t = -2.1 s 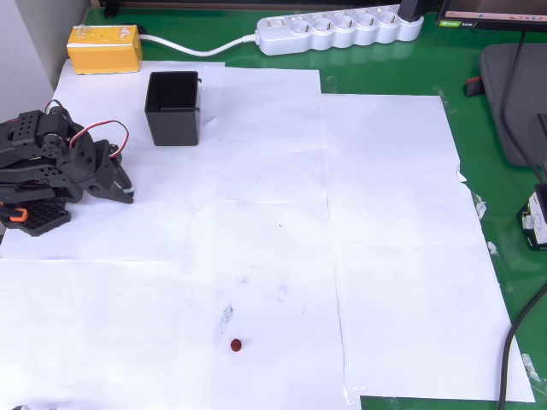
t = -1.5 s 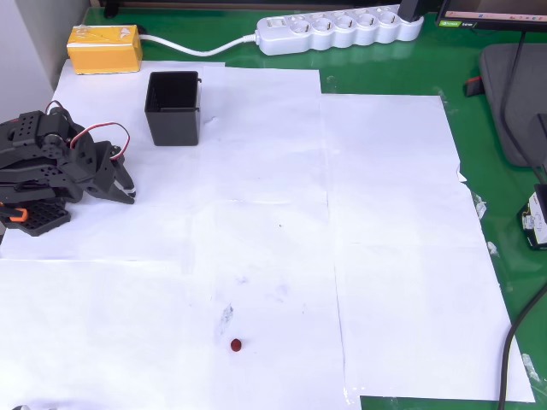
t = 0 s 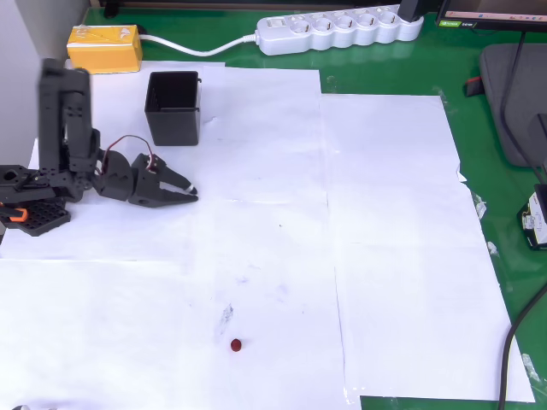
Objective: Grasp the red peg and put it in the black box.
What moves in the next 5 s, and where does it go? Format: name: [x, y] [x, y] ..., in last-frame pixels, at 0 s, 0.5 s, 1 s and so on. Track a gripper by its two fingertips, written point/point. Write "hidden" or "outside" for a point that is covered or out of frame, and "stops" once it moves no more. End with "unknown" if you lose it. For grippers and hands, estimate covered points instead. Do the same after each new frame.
black robot gripper: [197, 199]/[196, 193] [215, 203]/[214, 197] [214, 234]/[214, 228] [205, 287]/[208, 280] [199, 313]/[202, 306] [200, 316]/[205, 308] [202, 321]/[212, 306] [205, 340]/[228, 313] [220, 355]/[244, 325] [230, 359]/[253, 328] [232, 359]/[256, 328]

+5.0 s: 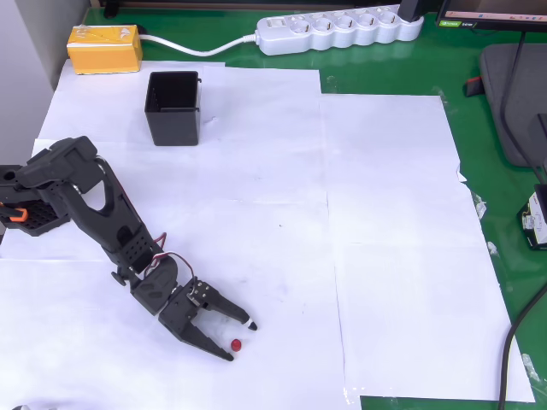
red peg: [236, 345] [236, 345] [236, 345] [235, 346] [232, 349] [220, 319] [209, 289] [197, 192] [191, 130] [179, 91] [175, 82]
black robot gripper: [232, 359]/[256, 328] [232, 359]/[255, 329] [232, 359]/[251, 335] [232, 359]/[244, 343] [232, 359]/[240, 347] [219, 328]/[227, 316] [206, 298]/[215, 285] [193, 202]/[201, 189] [187, 140]/[192, 127] [175, 101]/[180, 88] [171, 94]/[176, 73]

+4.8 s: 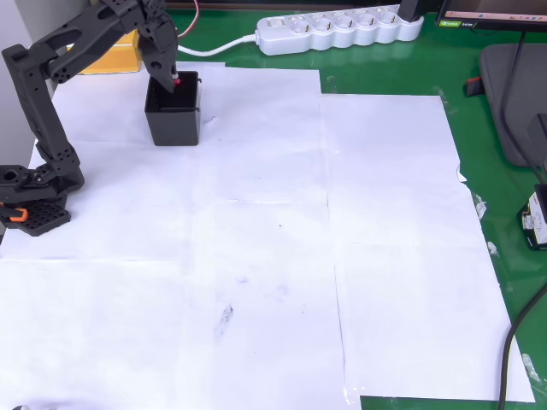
black robot gripper: [172, 92]/[176, 80] [171, 97]/[177, 61] [170, 102]/[178, 63] [160, 128]/[166, 111] [150, 166]/[153, 158] [141, 203]/[141, 196] [135, 204]/[135, 197] stops

